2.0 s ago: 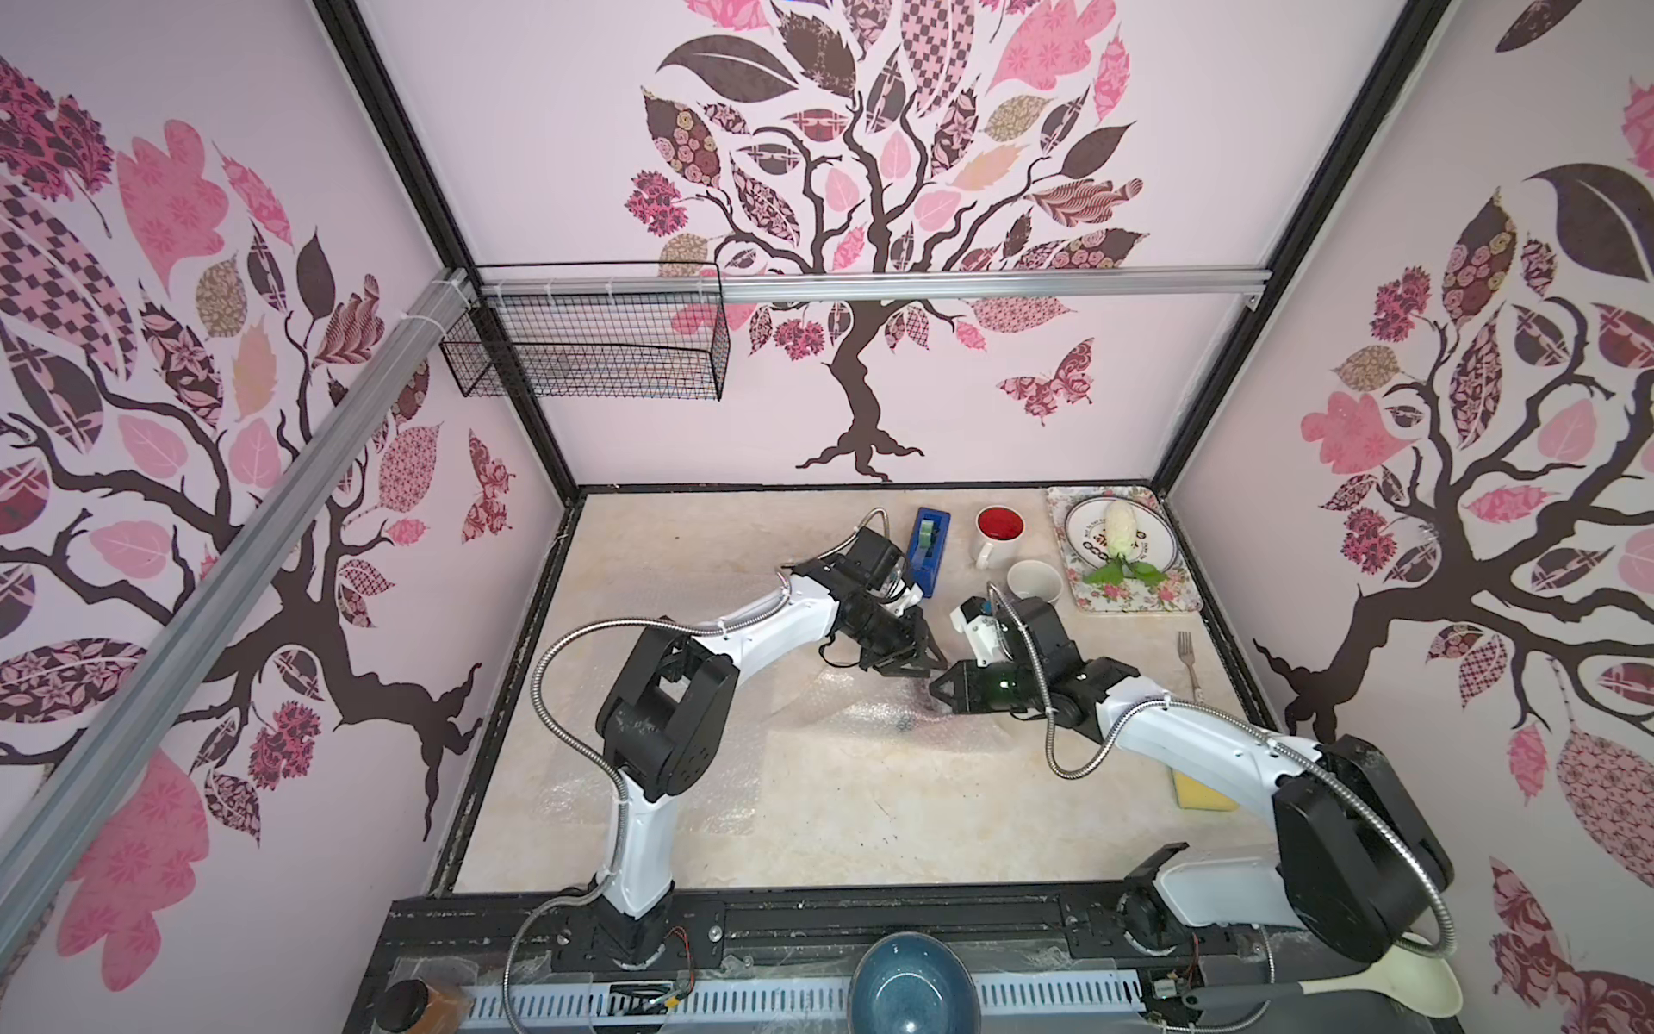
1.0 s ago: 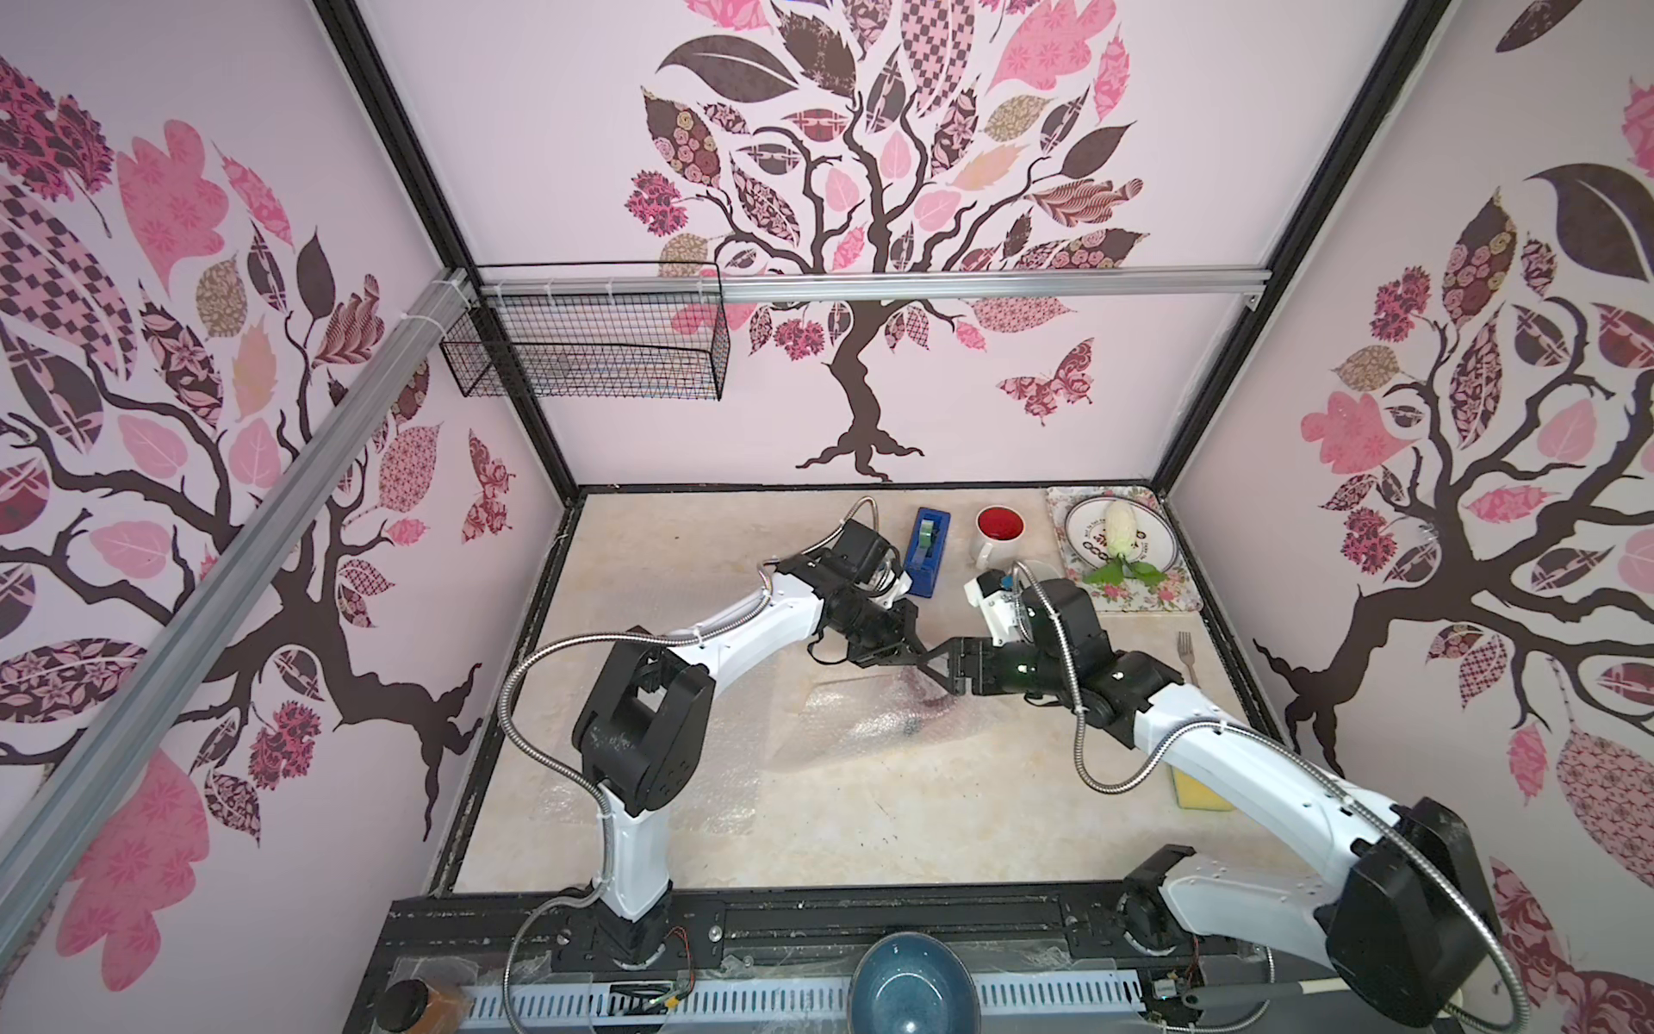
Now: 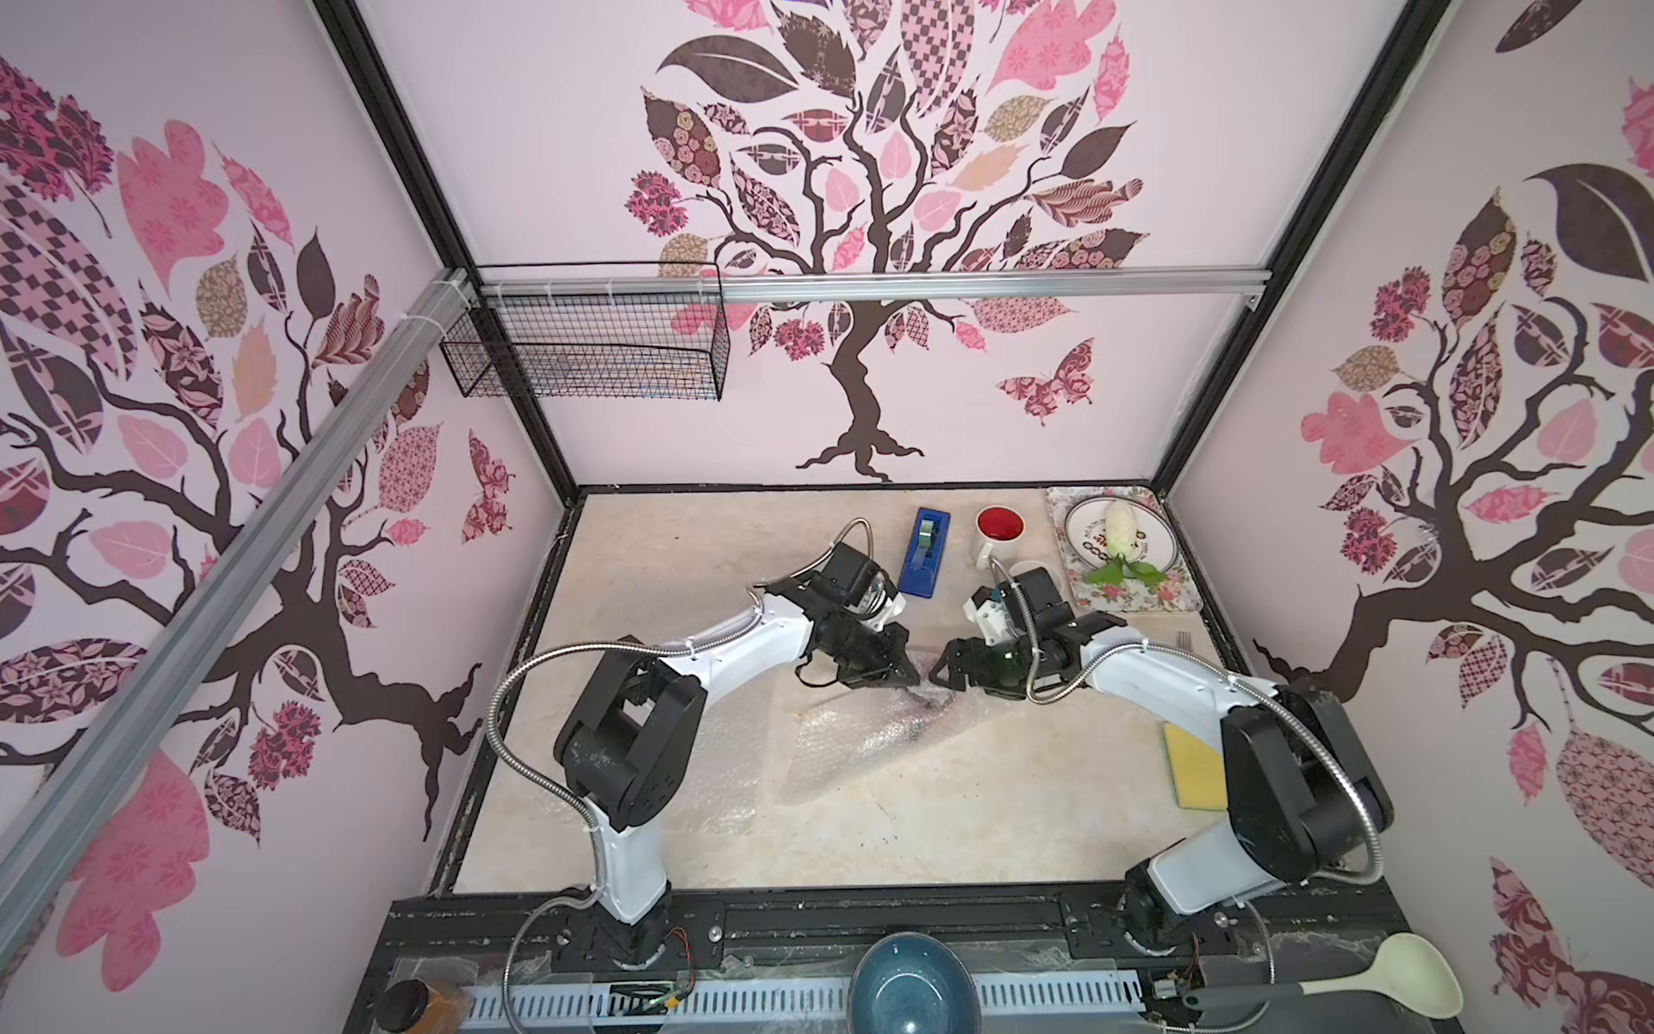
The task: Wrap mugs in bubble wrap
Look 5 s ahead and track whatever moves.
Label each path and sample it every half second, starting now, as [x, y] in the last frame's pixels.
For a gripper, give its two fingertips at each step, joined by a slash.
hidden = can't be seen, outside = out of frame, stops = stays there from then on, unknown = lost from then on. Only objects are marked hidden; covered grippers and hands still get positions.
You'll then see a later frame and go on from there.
bubble wrap sheet: [879, 724] [879, 721] [879, 721] [879, 721] [879, 721] [891, 715] [920, 703] stops
robot's left gripper: [915, 682]/[916, 681] [865, 651]/[894, 639] [767, 756]/[800, 737] [783, 802]/[808, 778] [771, 817]/[801, 792] [821, 774]/[822, 773] [902, 662]/[903, 661] [930, 671]/[931, 671] [927, 679]/[928, 678] [932, 674]/[934, 673] [932, 671]/[944, 663]

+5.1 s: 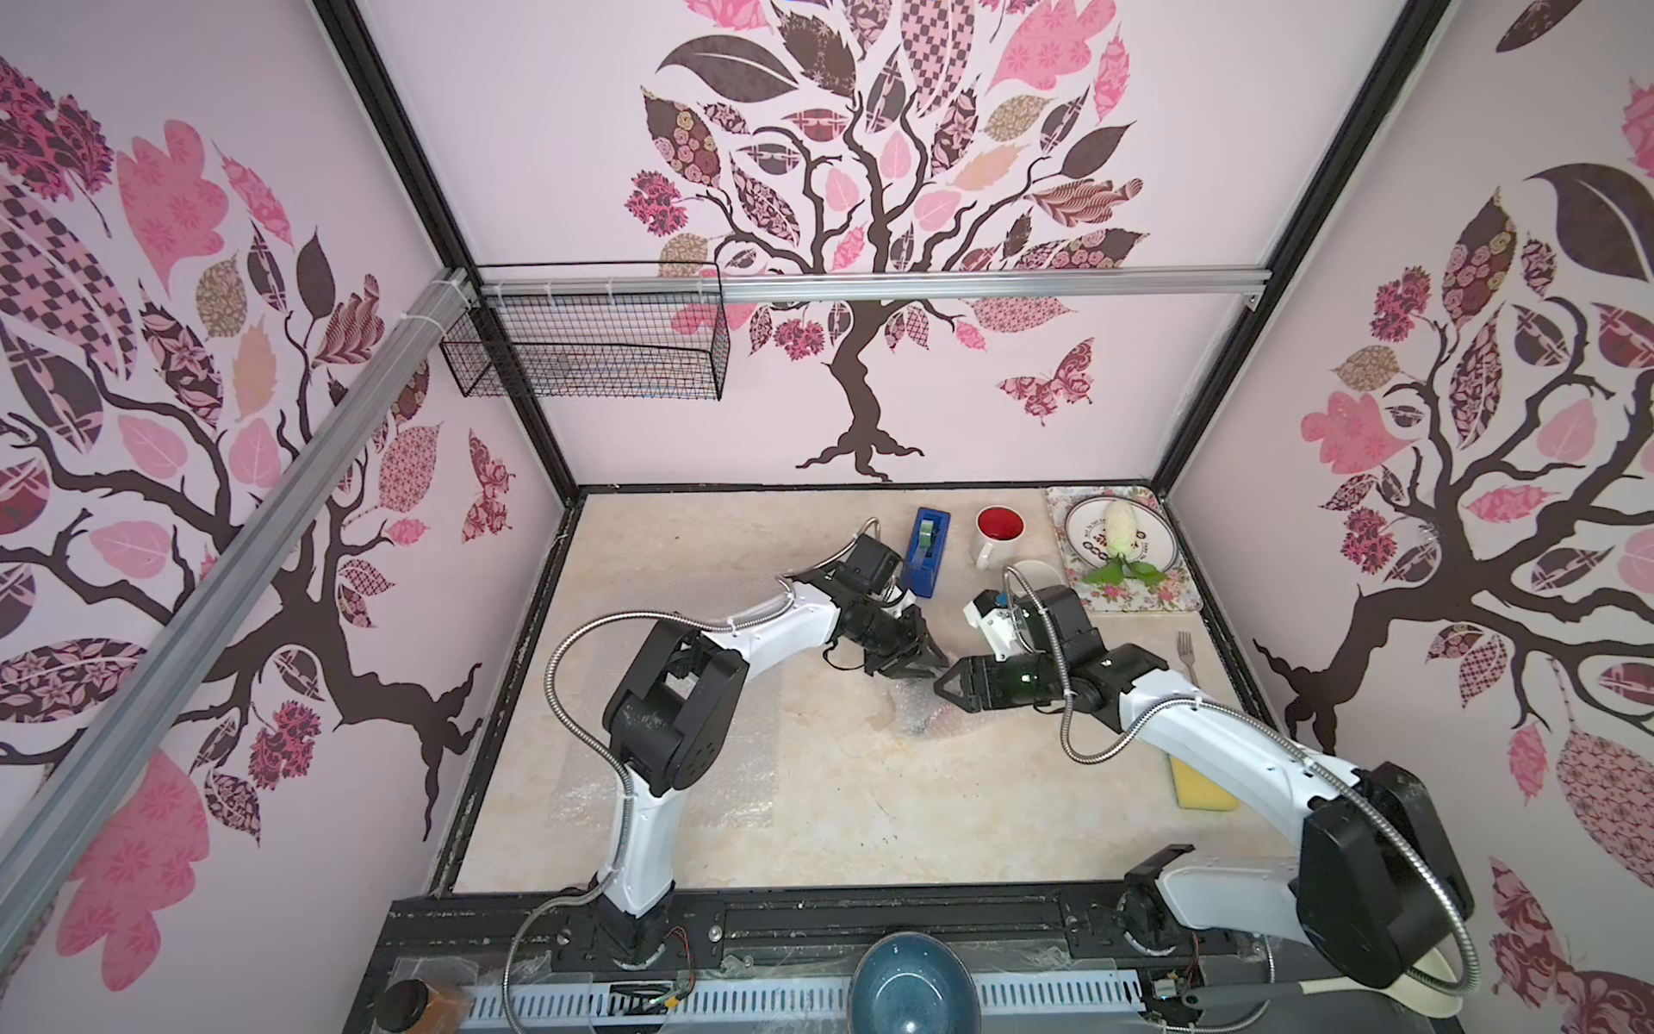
bubble wrap sheet: [925, 698] [925, 693] [925, 692] [923, 687] [923, 685] [915, 678] [921, 681] [923, 682] [922, 682] [869, 670] [827, 667]
pink mug: [928, 698] [928, 695] [927, 695] [925, 690] [925, 688] [925, 685] [925, 685] [926, 685] [925, 685] [866, 671] [819, 667]
robot's left gripper: [932, 671]/[944, 663] [929, 668]/[943, 659] [930, 667]/[945, 657] [932, 664]/[949, 652] [931, 656]/[951, 640] [869, 601]/[894, 581] [878, 681]/[906, 668] [885, 685]/[905, 679] [885, 680]/[896, 678] [842, 669]/[849, 670] [782, 660]/[788, 661]
robot's right gripper: [935, 690]/[961, 683] [937, 681]/[952, 678] [939, 680]/[956, 678] [939, 668]/[954, 666] [949, 663]/[949, 663] [948, 663]/[949, 663] [948, 663]/[948, 663] [947, 663]/[948, 663] [946, 664]/[946, 664] [956, 605]/[988, 617] [909, 505]/[928, 515]

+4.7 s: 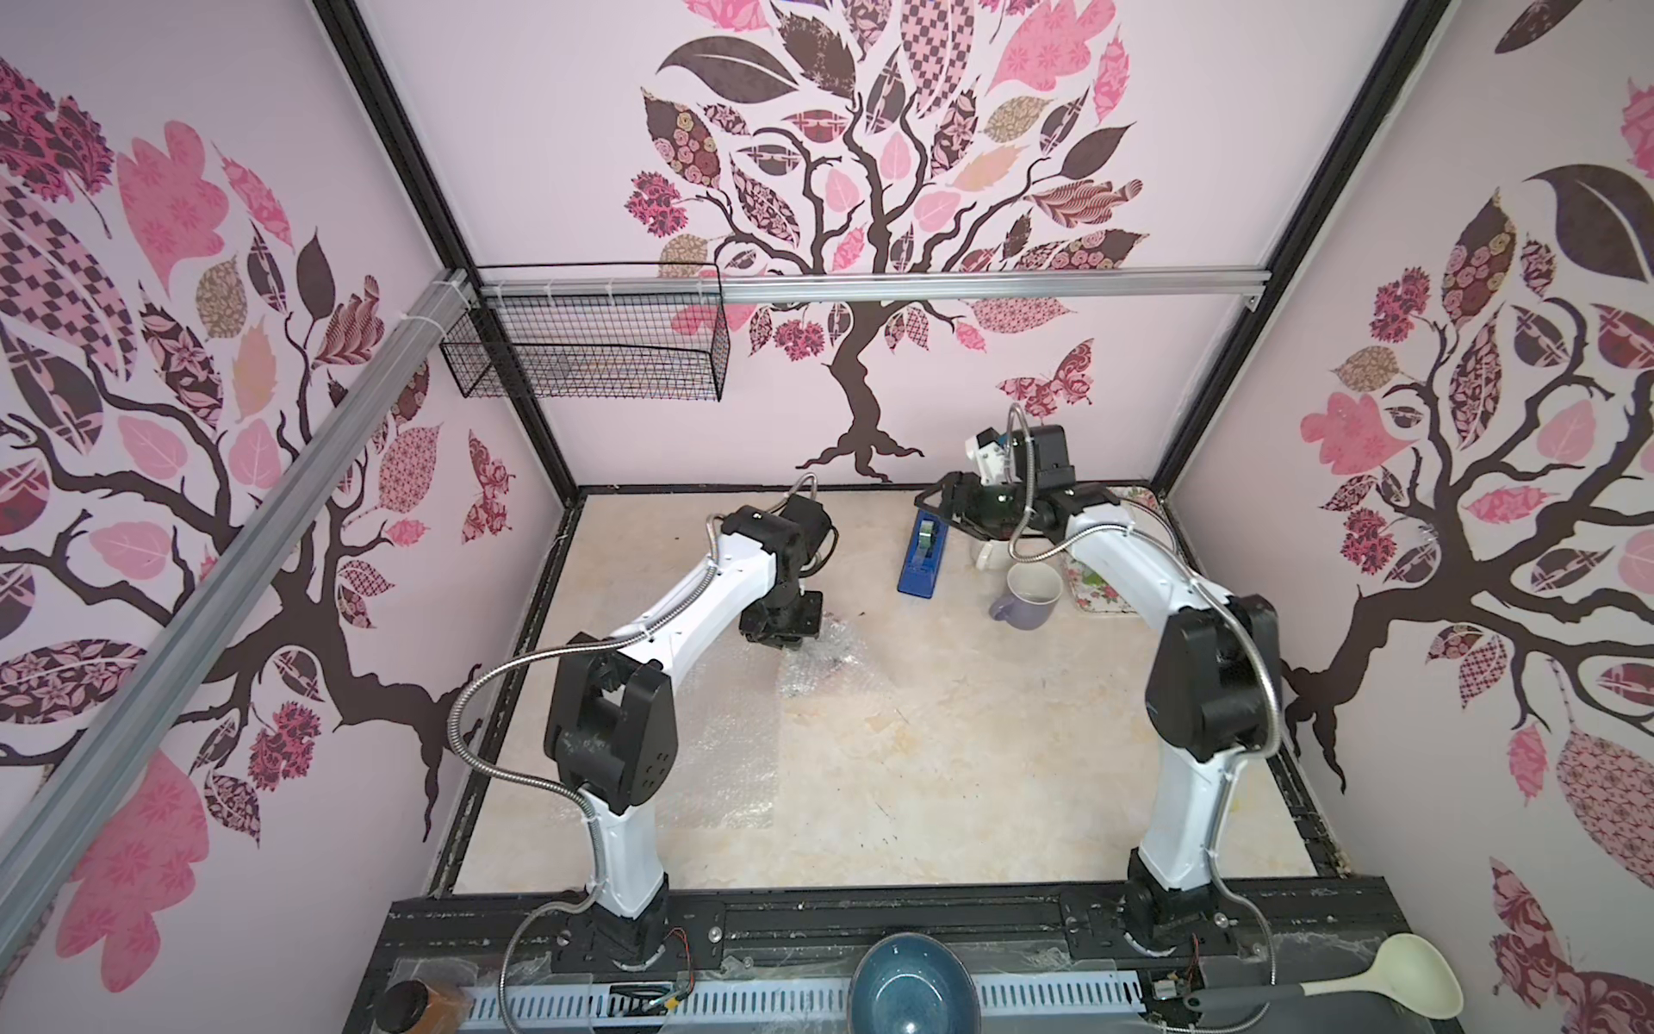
bubble wrap sheet: [827, 659] [827, 674] [828, 681] [829, 686] [830, 690] [829, 695] [828, 700] stops
pink mug: [819, 659] [819, 674] [820, 682] [821, 687] [822, 693] [822, 698] [822, 704] stops
robot's left gripper: [787, 645]/[793, 645] [783, 661]/[788, 662] [784, 665]/[789, 666] [785, 669]/[790, 670] [784, 672]/[789, 672] [785, 675]/[790, 675] [786, 677]/[791, 677] [784, 693]/[789, 693] stops
robot's right gripper: [919, 497]/[942, 508] [912, 518]/[928, 528] [915, 540]/[930, 550] [907, 540]/[918, 550] [913, 544]/[921, 554] [913, 542]/[919, 551] [916, 547]/[916, 548] [916, 520]/[916, 520] [918, 528]/[918, 528] [922, 547]/[922, 547] [910, 592]/[910, 592]

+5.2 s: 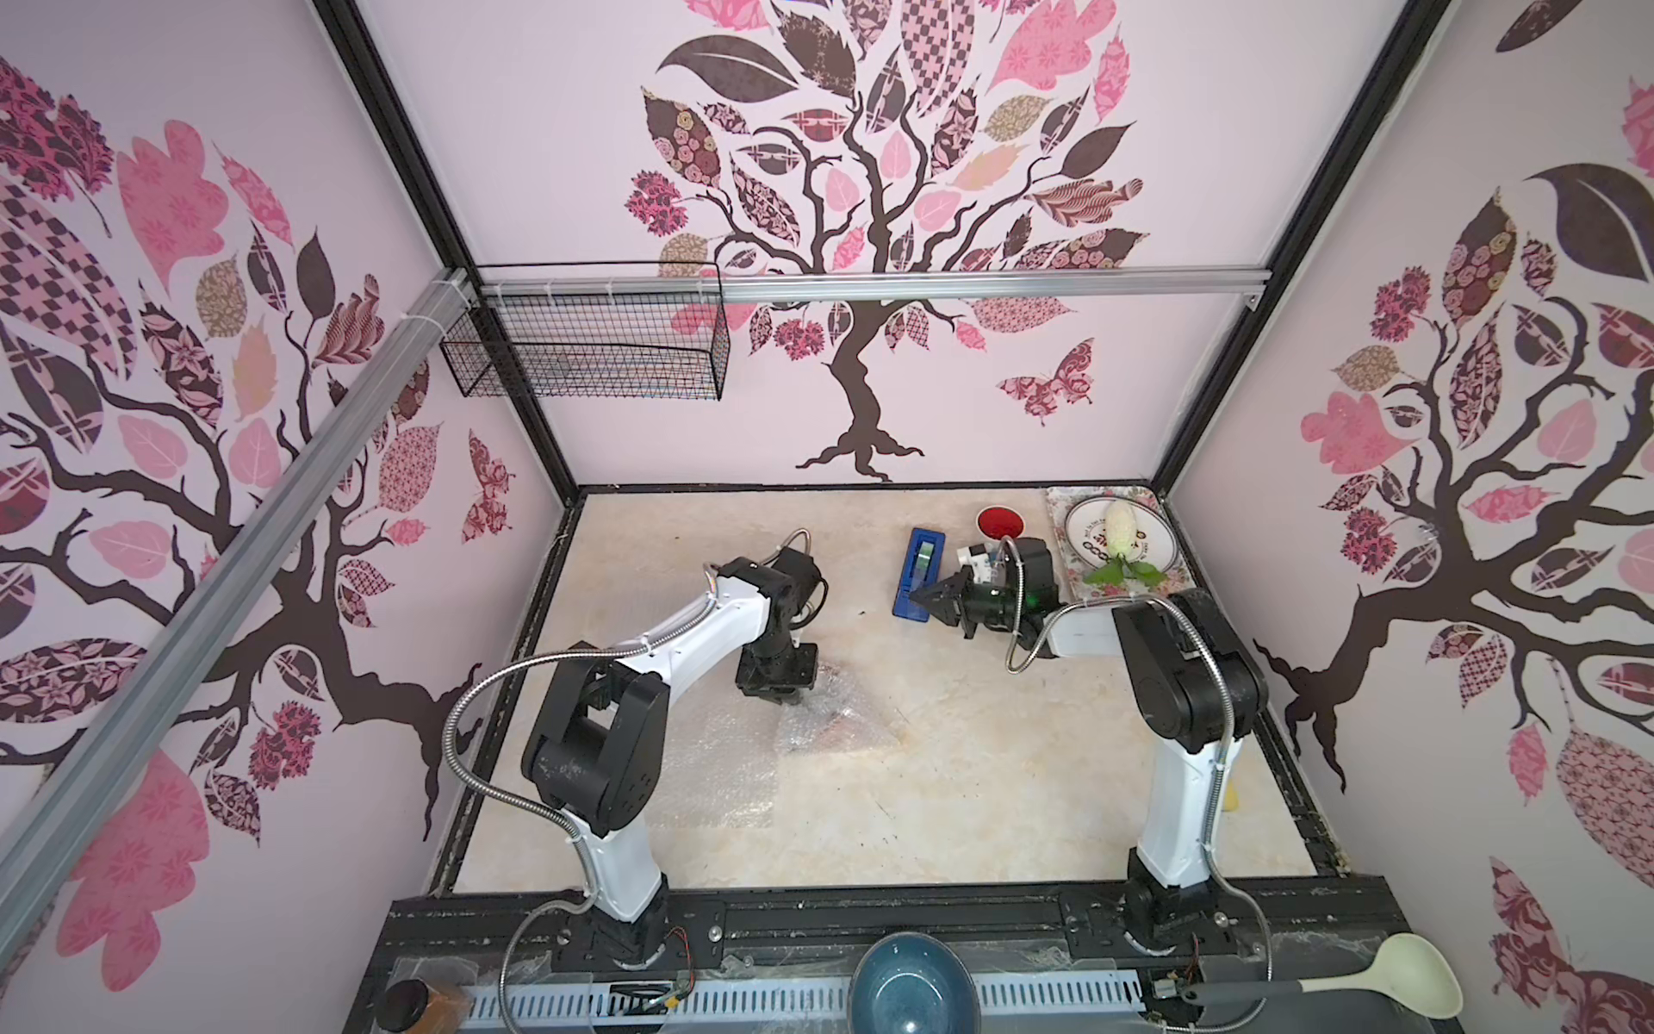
blue tape dispenser: [917, 574] [915, 584] [909, 590] [907, 596] [905, 600] stops
robot's right gripper: [909, 594]/[909, 595] [900, 603]/[900, 603] [897, 579]/[897, 579] [899, 632]/[899, 632] [896, 635]/[896, 635] [893, 640]/[893, 641] [894, 656]/[895, 656] [884, 670]/[884, 670] [852, 701]/[852, 701] stops

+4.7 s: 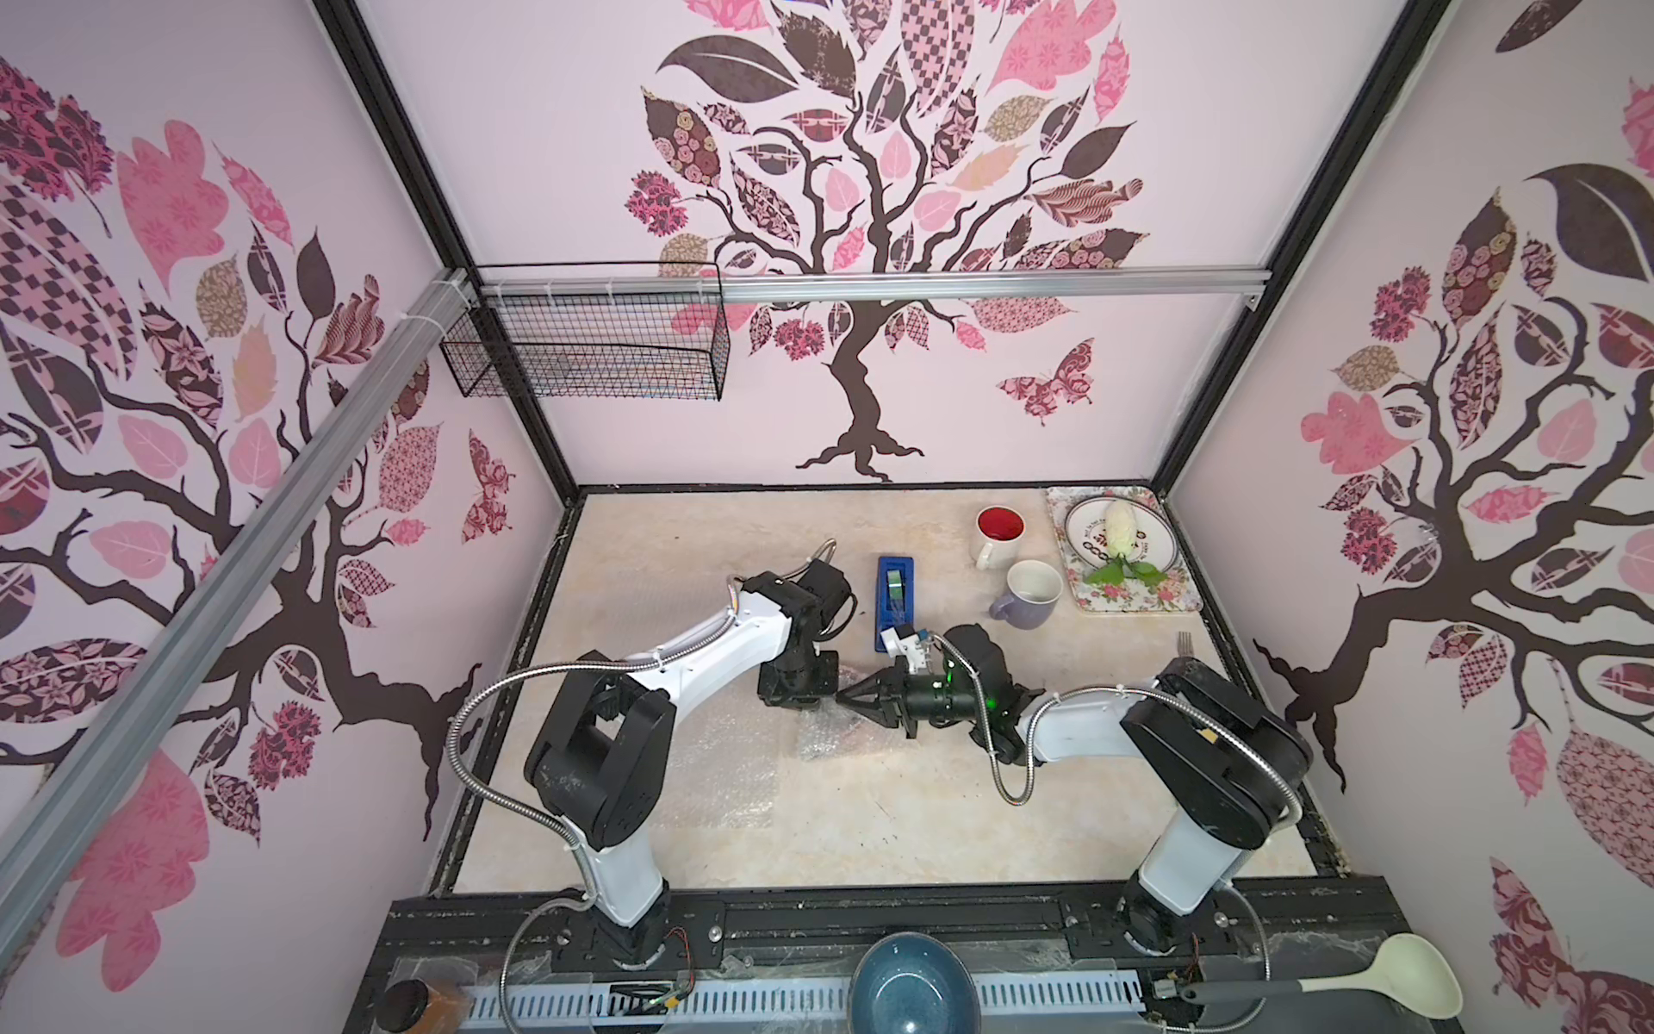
robot's left gripper: [808, 707]/[812, 707] [812, 706]/[817, 706] [813, 708]/[818, 708] [814, 706]/[818, 706] [817, 703]/[822, 703] [816, 648]/[846, 644] [855, 665]/[856, 665] [860, 697]/[862, 697] [858, 715]/[859, 715] stops

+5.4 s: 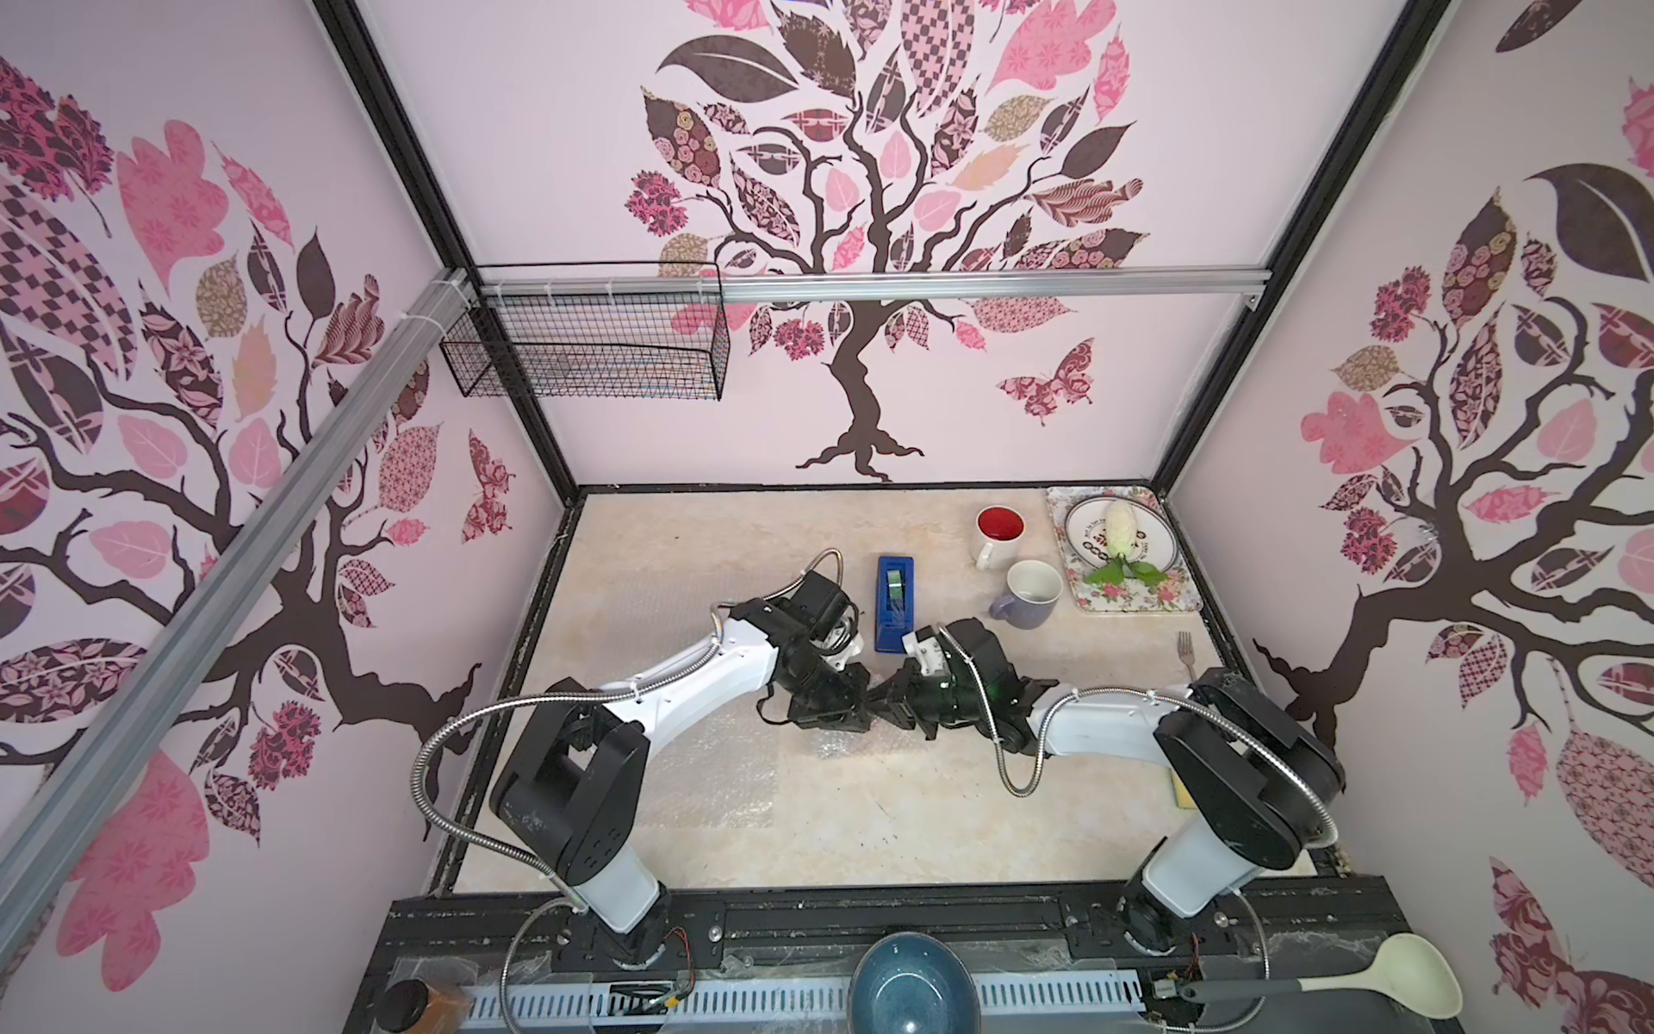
robot's right gripper: [859, 699]/[859, 700] [853, 680]/[867, 696] [870, 661]/[889, 683] [877, 660]/[877, 660] [860, 686]/[860, 687] [860, 668]/[860, 669] [865, 679]/[865, 680] [864, 674]/[866, 676] [863, 697]/[863, 697] [860, 706]/[863, 708] [871, 658]/[889, 668]

